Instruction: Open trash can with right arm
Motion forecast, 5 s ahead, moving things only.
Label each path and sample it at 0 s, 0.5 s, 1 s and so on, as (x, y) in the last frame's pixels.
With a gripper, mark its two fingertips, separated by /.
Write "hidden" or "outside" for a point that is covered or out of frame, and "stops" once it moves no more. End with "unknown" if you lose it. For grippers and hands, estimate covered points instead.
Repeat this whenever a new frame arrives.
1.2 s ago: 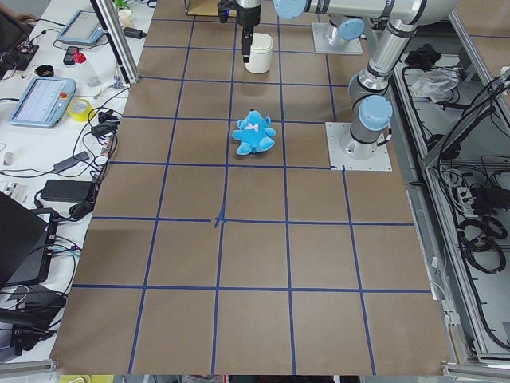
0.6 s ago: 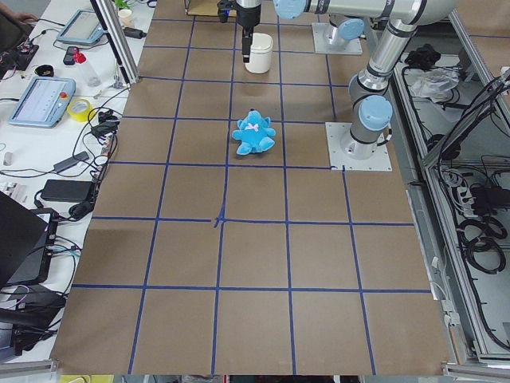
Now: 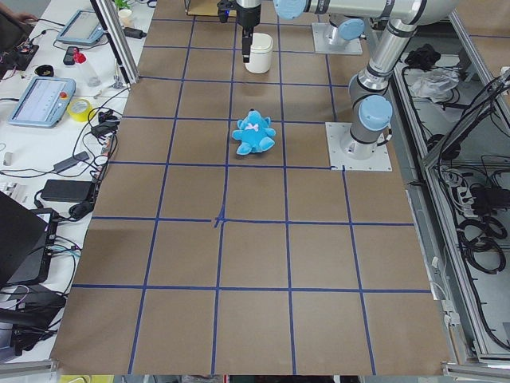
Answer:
right gripper: outside outside outside outside (255, 15)/(255, 14) (256, 21)/(256, 20) (256, 26)/(256, 25) (257, 30)/(257, 29) (257, 33)/(257, 32) stops

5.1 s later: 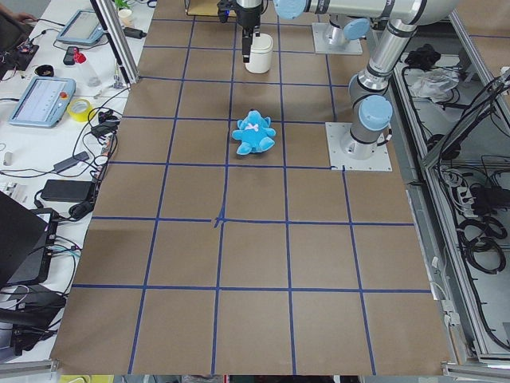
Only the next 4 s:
right gripper: (257, 37)/(257, 35) (257, 32)/(257, 30) (256, 26)/(256, 25) (255, 21)/(255, 19) (254, 14)/(254, 13) outside outside outside outside

